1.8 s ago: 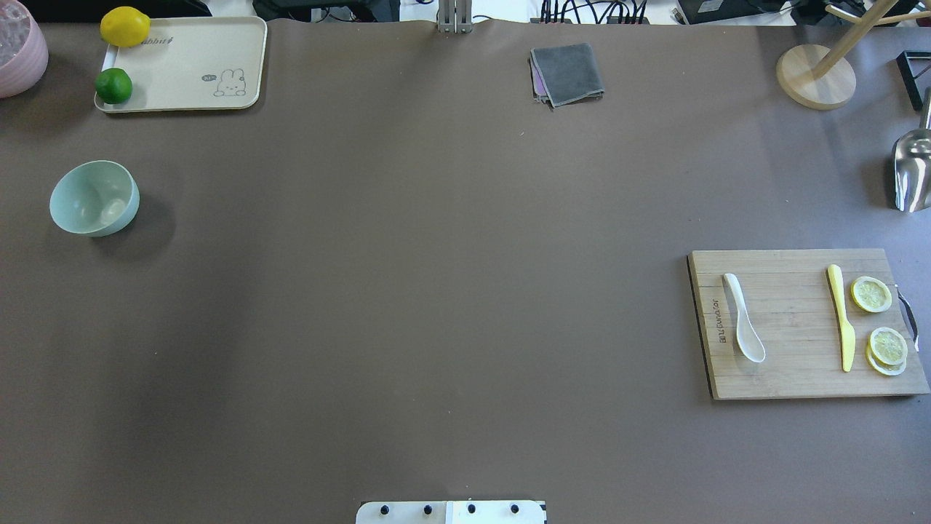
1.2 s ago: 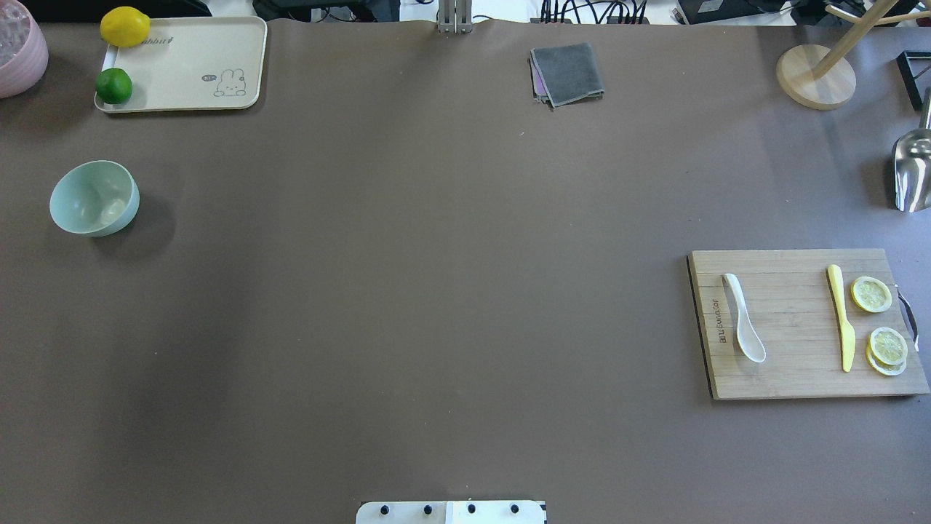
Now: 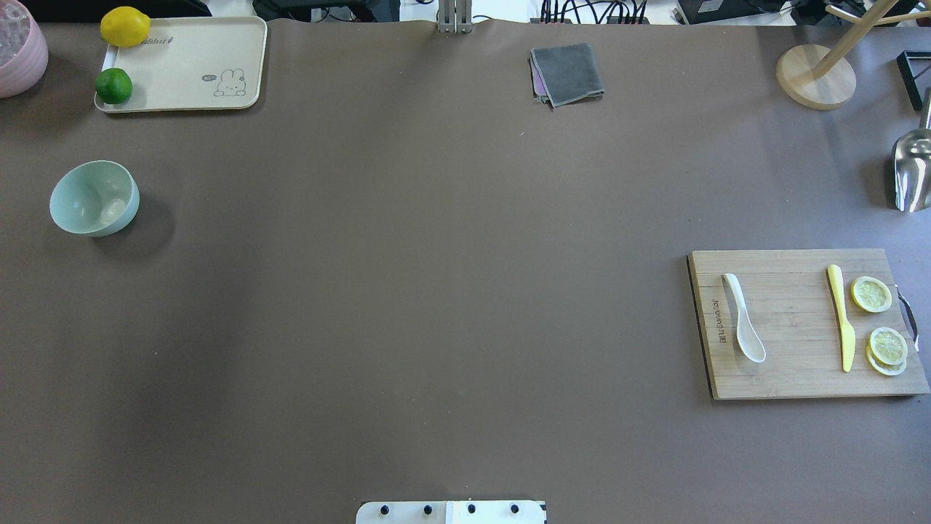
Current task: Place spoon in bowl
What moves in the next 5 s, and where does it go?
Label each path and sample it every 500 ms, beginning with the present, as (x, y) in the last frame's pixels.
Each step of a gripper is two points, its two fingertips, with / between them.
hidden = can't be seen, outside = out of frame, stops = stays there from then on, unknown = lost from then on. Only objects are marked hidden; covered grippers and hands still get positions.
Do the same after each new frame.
light green bowl: (95, 198) (95, 198) (95, 198) (95, 198) (95, 198) (95, 198) (95, 198) (95, 198) (105, 197) (151, 155) (270, 127)
robot's left gripper: outside outside outside outside outside (10, 159)/(56, 170) (39, 175)/(85, 184) (42, 188)/(84, 197) (75, 197)/(81, 198) (112, 171)/(115, 171) (241, 144)/(243, 143)

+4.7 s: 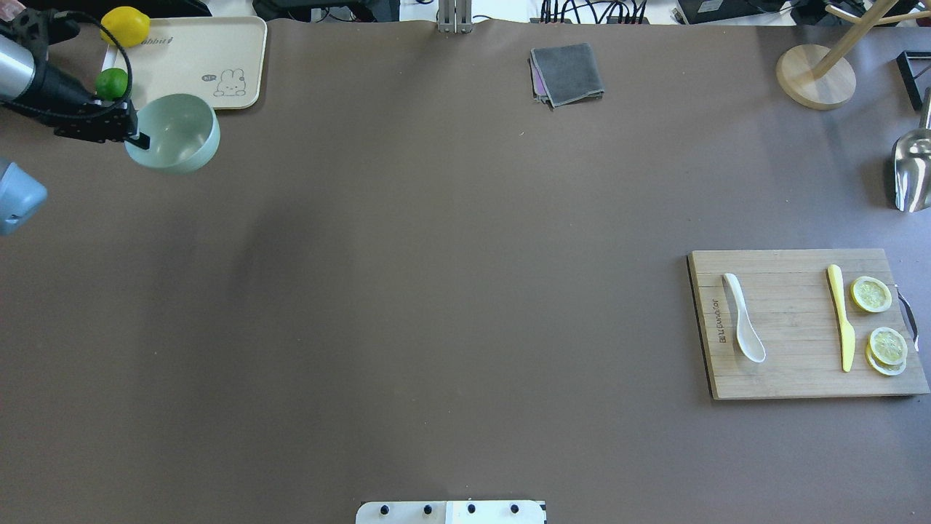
light green bowl: (173, 132) (329, 143) (423, 202) (453, 240) (453, 249) (454, 258) stops
robot's left gripper: (147, 146)/(150, 146) (305, 158)/(307, 157) (400, 220)/(403, 219) (419, 260)/(422, 259) (416, 263)/(420, 262) (381, 229)/(425, 220) (271, 168)/(323, 158) (247, 163)/(298, 153) stops
robot's right gripper: outside outside outside outside outside outside (876, 213)/outside (780, 253)/(836, 250) (728, 269)/(779, 265) (709, 284)/(760, 281) (711, 295)/(762, 293)

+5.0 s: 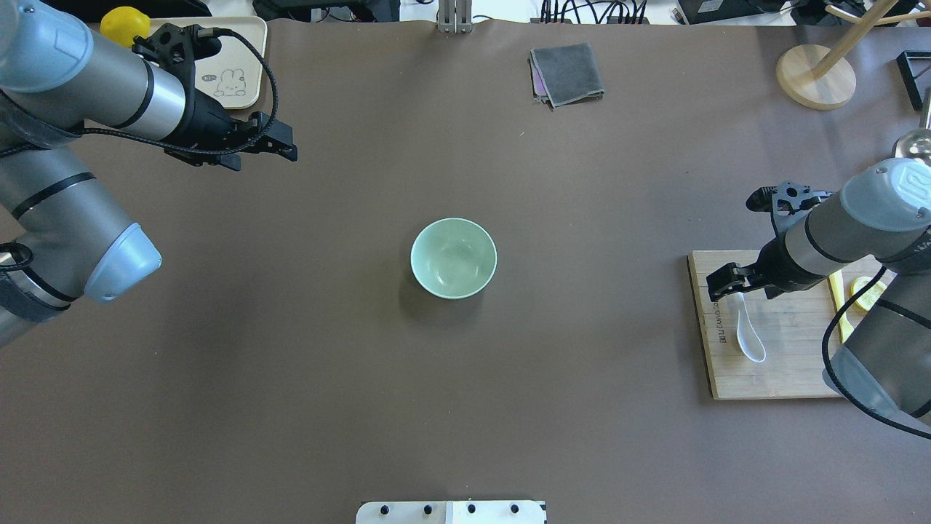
white ceramic spoon: (745, 319) (745, 319) (743, 317) (723, 296) (703, 274) (596, 227) (486, 202) (458, 219) (451, 229) (452, 239) (452, 247)
robot's left gripper: (241, 163)/(293, 155) (241, 163)/(293, 155) (242, 164)/(294, 156) (243, 164)/(294, 156) (235, 168)/(286, 160) (170, 174)/(219, 178) (127, 179)/(176, 185) (119, 180)/(169, 186) (120, 180)/(170, 185) (120, 178)/(169, 184) (119, 171)/(168, 177)
robot's right gripper: (711, 295)/(762, 293) (712, 300)/(756, 297) (721, 302)/(743, 301) (721, 300)/(731, 300) (700, 263)/(709, 263) (586, 189)/(596, 191) (484, 176)/(495, 178) (456, 194)/(466, 196) (450, 210)/(460, 212) (448, 219)/(459, 221) (441, 194)/(486, 205)

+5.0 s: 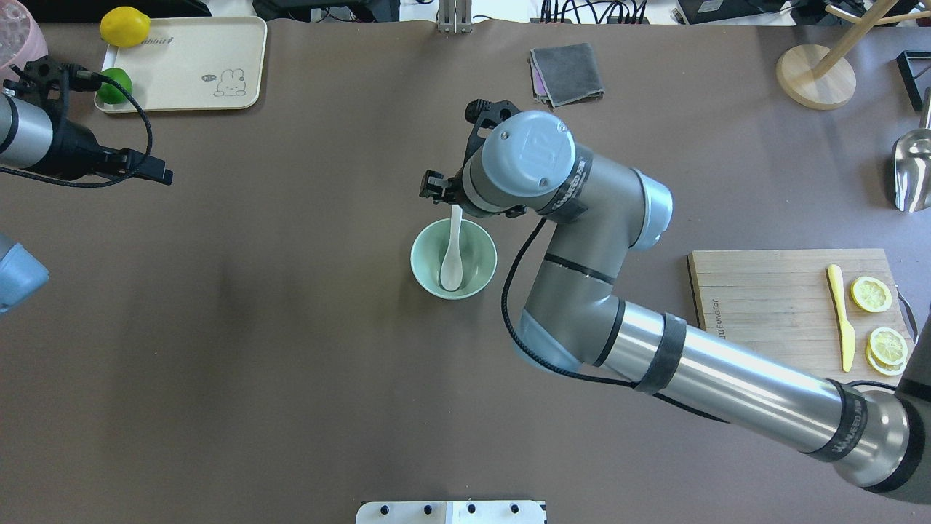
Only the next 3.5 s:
robot's left gripper: (119, 173)/(168, 178) (89, 132)/(141, 136) (48, 134)/(102, 136) outside outside outside outside outside
robot's right gripper: (440, 197)/(482, 207) (582, 140)/(638, 144) (795, 130)/(848, 129) (918, 161)/outside outside outside outside outside

